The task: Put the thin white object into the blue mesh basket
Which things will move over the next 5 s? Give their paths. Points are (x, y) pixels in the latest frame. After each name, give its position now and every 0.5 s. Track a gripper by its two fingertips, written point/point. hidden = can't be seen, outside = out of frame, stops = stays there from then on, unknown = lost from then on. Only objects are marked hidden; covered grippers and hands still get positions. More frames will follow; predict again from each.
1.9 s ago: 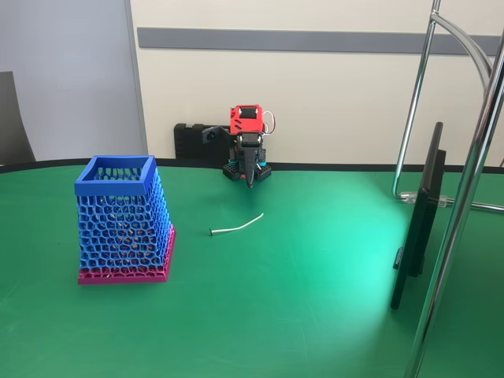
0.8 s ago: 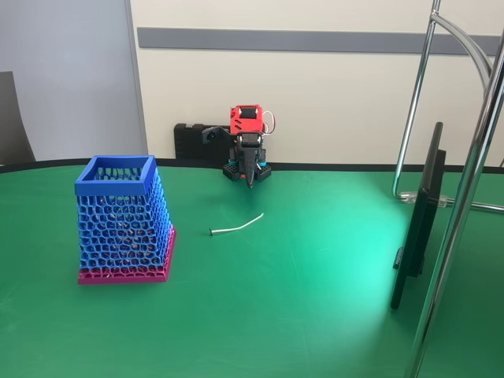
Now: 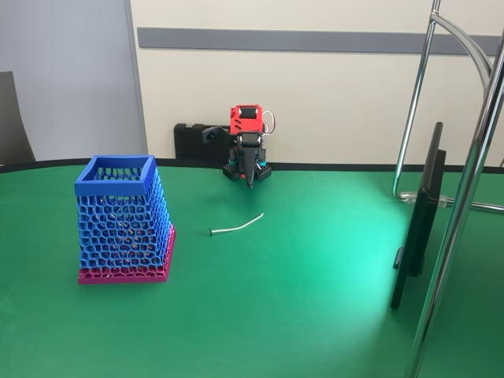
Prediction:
gripper: (249, 190)/(249, 190) (249, 190)/(249, 190) (249, 190)/(249, 190) (249, 190)/(249, 190) (249, 190)/(249, 190) (250, 190)/(250, 190) (246, 190)/(246, 190) (237, 182)/(237, 182) (229, 189)/(229, 189) (220, 202)/(220, 203) (220, 215)/(224, 218)

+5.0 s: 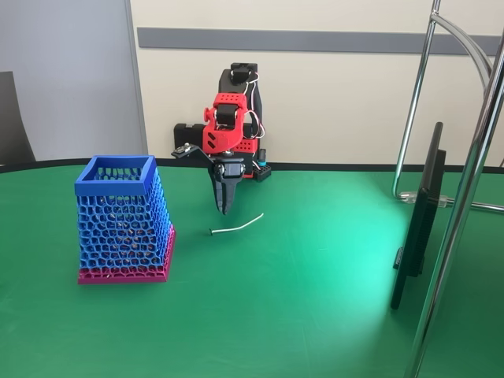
thin white cable with dark tip: (237, 226) (237, 226) (237, 226) (237, 226) (235, 224) (229, 221) (216, 195) (175, 139) (126, 122) hidden hidden
gripper: (220, 214)/(225, 217) (220, 226)/(225, 230) (221, 232)/(226, 237) (220, 231)/(224, 237) (215, 232)/(217, 235) (212, 231)/(213, 231) (194, 197)/(194, 197) (153, 96)/(154, 96) (111, 75)/(112, 74) (94, 138)/(96, 137) (132, 163)/(138, 162)

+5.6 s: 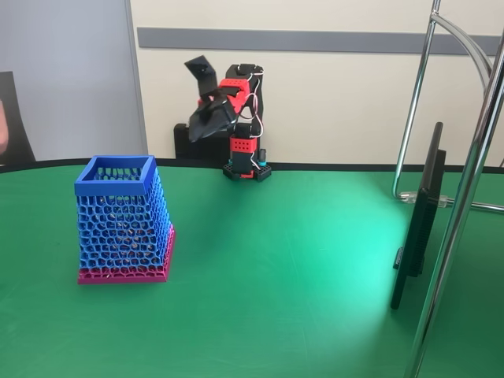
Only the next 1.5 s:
gripper: (190, 143)/(200, 139) (233, 148)/(235, 145) (243, 173)/(243, 173) (239, 184)/(239, 184)

